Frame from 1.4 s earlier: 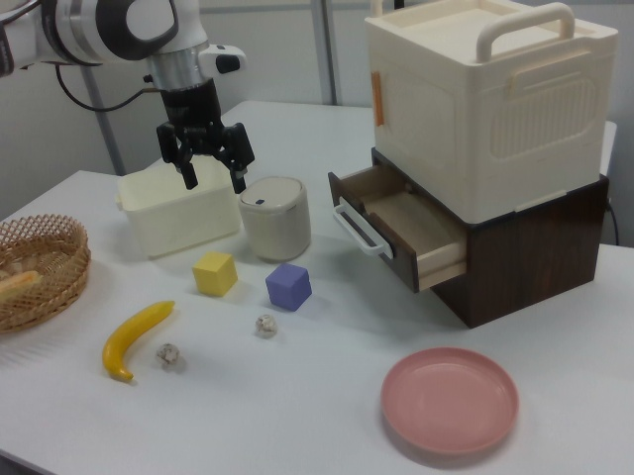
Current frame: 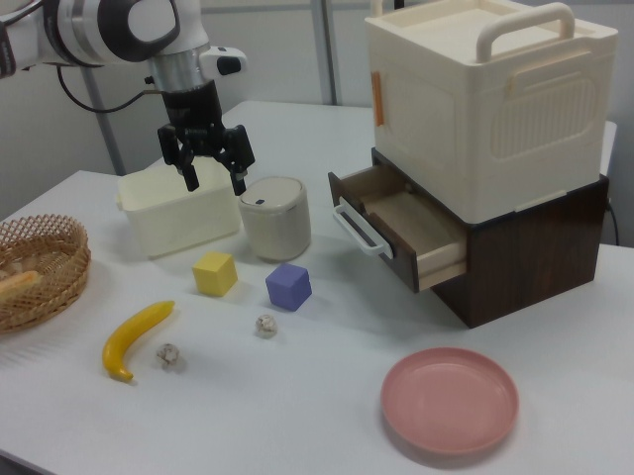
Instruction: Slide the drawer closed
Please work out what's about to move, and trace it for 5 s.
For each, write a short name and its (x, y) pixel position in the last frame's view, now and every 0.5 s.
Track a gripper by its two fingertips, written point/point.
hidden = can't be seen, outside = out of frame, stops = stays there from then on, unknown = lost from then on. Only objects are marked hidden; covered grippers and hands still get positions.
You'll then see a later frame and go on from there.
dark wooden drawer with white handle: (416, 216) (416, 216) (416, 216) (416, 216) (416, 216) (416, 216) (416, 216) (419, 215) (422, 214) (438, 208) (457, 200)
gripper: (241, 193)/(198, 189) (234, 197)/(208, 196) (221, 199)/(221, 199) (223, 199)/(223, 199) (249, 209)/(249, 209) (285, 224)/(285, 224) (315, 242)/(314, 242) (341, 256)/(340, 256) (351, 260)/(351, 260) (376, 258)/(376, 258) (401, 252)/(400, 251)

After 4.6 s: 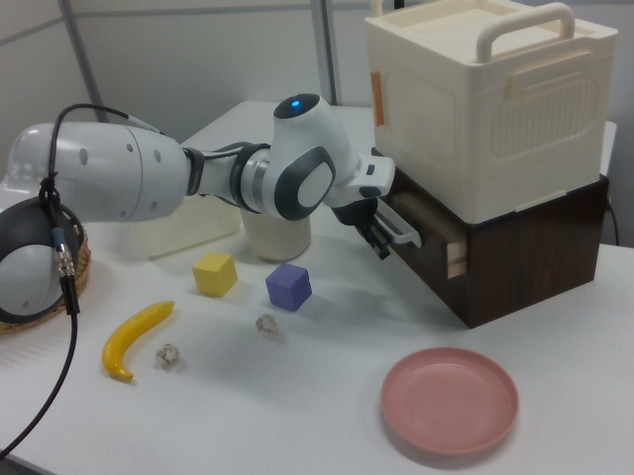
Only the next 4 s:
dark wooden drawer with white handle: (445, 205) (461, 199) (464, 198) stops
gripper: (385, 256)/(385, 256) (405, 248)/(405, 248) (409, 249)/(409, 249) (412, 245)/(412, 245) (404, 236)/(404, 236) (326, 217)/(326, 217) (259, 204)/(259, 204) (227, 190)/(226, 190) (225, 193)/(198, 191)

